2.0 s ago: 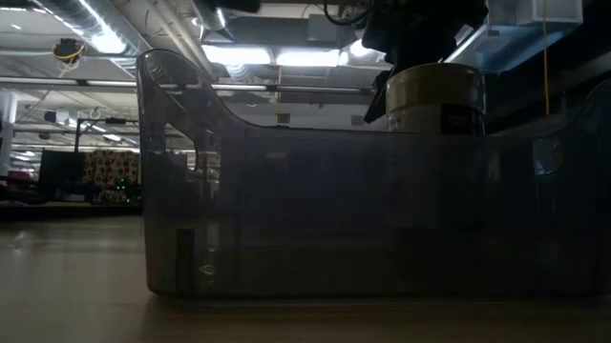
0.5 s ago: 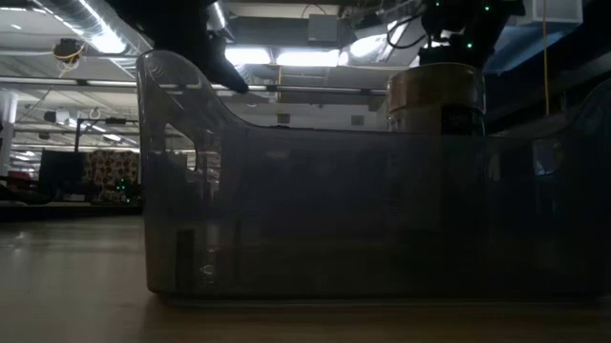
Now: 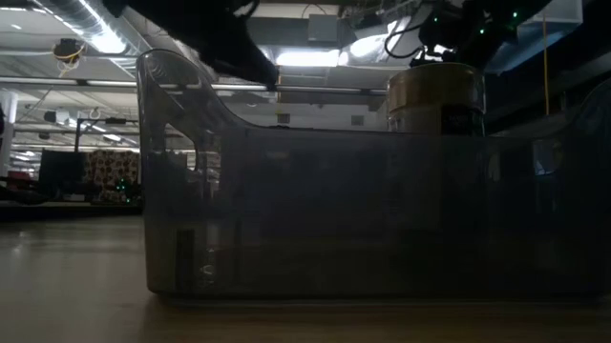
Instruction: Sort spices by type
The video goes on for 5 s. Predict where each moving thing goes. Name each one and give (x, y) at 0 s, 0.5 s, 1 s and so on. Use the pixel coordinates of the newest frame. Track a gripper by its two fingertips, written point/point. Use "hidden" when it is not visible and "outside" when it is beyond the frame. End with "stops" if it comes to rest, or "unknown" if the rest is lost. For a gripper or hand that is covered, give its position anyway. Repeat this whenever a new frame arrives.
tan-lidded spice jar with white label: hidden hidden hidden hidden hidden hidden hidden hidden hidden (333, 126) (339, 113)
robot's left gripper: (277, 82)/(279, 77) (288, 95)/(298, 95) (303, 121)/(315, 121) (320, 137)/(330, 135) (330, 158)/(338, 157) (331, 166)/(339, 166) (331, 171)/(338, 171) (332, 176)/(338, 177) (330, 171)/(336, 173) (329, 125)/(334, 126) (342, 80)/(345, 79)
robot's right gripper: (414, 131)/(425, 135) (395, 134)/(406, 137) (382, 120)/(392, 122) (381, 139)/(391, 139) (380, 140)/(390, 140) stops

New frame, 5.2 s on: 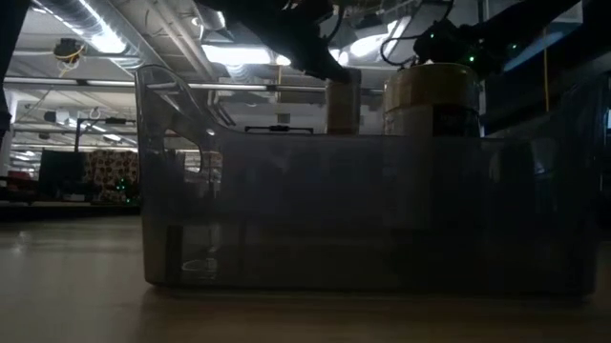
tan-lidded spice jar with white label: (343, 105) (348, 95) (345, 60) (342, 27) (334, 96) (330, 158) (329, 170) stops
robot's left gripper: (345, 79)/(348, 78) (354, 70)/(356, 64) (353, 31)/(358, 12) outside (339, 70)/(359, 27) (337, 111)/(360, 82) (335, 57)/(358, 10) (323, 23)/outside (319, 80)/(340, 69) (308, 119)/(321, 113) (292, 109)/(300, 101)
robot's right gripper: (382, 137)/(391, 142) (389, 114)/(394, 120) (382, 102)/(385, 111) (371, 92)/(375, 104) (381, 103)/(380, 115) (380, 103)/(379, 113) (380, 102)/(379, 113) (379, 101)/(379, 113) (382, 105)/(381, 116) (383, 111)/(383, 117) (369, 104)/(372, 102)

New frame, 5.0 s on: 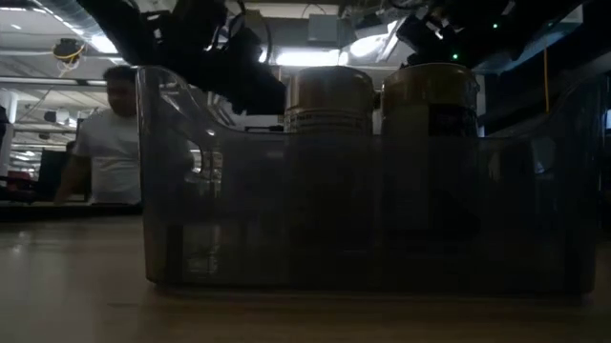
robot's left gripper: (292, 109)/(300, 101) (288, 114)/(298, 103) (288, 114)/(298, 103) (288, 114)/(298, 103) (288, 113)/(298, 102) (288, 113)/(298, 102) (288, 113)/(298, 102) (288, 114)/(298, 104) (290, 109)/(299, 99) (291, 106)/(301, 96) (299, 94)/(308, 81)
robot's right gripper: (369, 104)/(372, 102) (366, 132)/(373, 129) (355, 129)/(362, 133) (344, 158)/(346, 163) (337, 179)/(339, 180) (337, 191)/(339, 191) (337, 191)/(339, 191) (338, 178)/(339, 178) (338, 146)/(340, 149) (324, 108)/(323, 116) (313, 95)/(312, 103)

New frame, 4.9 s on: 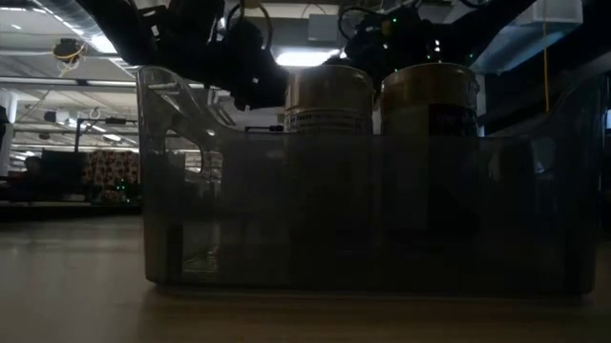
dark spice container with yellow end: hidden hidden hidden hidden hidden (300, 86) (258, 68) (167, 37) (43, 25) hidden hidden
robot's left gripper: (296, 100)/(305, 88) (301, 97)/(310, 83) (297, 107)/(305, 95) (302, 111)/(307, 102) (303, 108)/(306, 102) (292, 80)/(295, 73) (254, 73)/(256, 60) (174, 46)/(178, 17) outside outside outside
robot's right gripper: (313, 94)/(312, 102) (311, 95)/(310, 103) (311, 93)/(309, 102) (310, 93)/(308, 101) (310, 94)/(309, 101) (314, 57)/(313, 70) (355, 48)/(349, 64) (406, 76)/(396, 92) (419, 112)/(411, 120) stops

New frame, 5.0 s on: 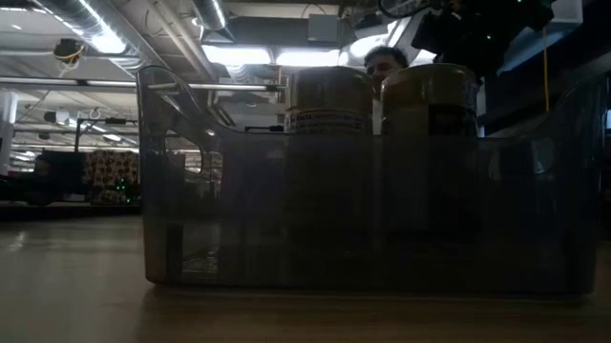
robot's left gripper: outside outside outside outside (178, 36)/(188, 26) (221, 106)/(226, 99) (265, 79)/(272, 68) (267, 66)/(276, 57) (266, 70)/(274, 64) stops
robot's right gripper: (418, 112)/(409, 119) (417, 111)/(408, 118) (417, 111)/(408, 119) (417, 111)/(408, 119) (430, 122)/(431, 114) (462, 145)/(472, 138) (471, 168)/(485, 162) (470, 166)/(487, 159) (469, 175)/(487, 167) (471, 186)/(483, 182) (449, 147)/(457, 147)

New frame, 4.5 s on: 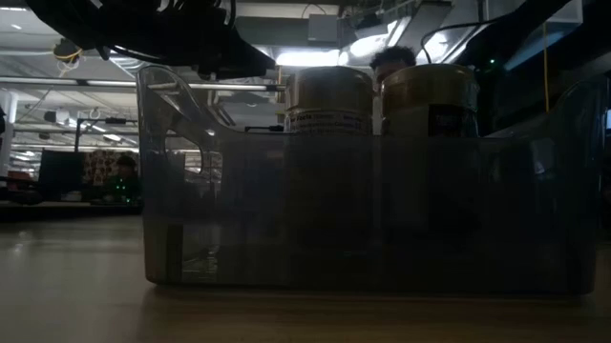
robot's right gripper: (471, 186)/(483, 182) (449, 147)/(457, 147) (413, 96)/(415, 100) (403, 72)/(397, 82) (388, 110)/(381, 118) (377, 144)/(371, 148) (375, 171)/(369, 171) (382, 161)/(371, 162) (402, 105)/(396, 107) (433, 111)/(439, 109) (459, 132)/(476, 127)

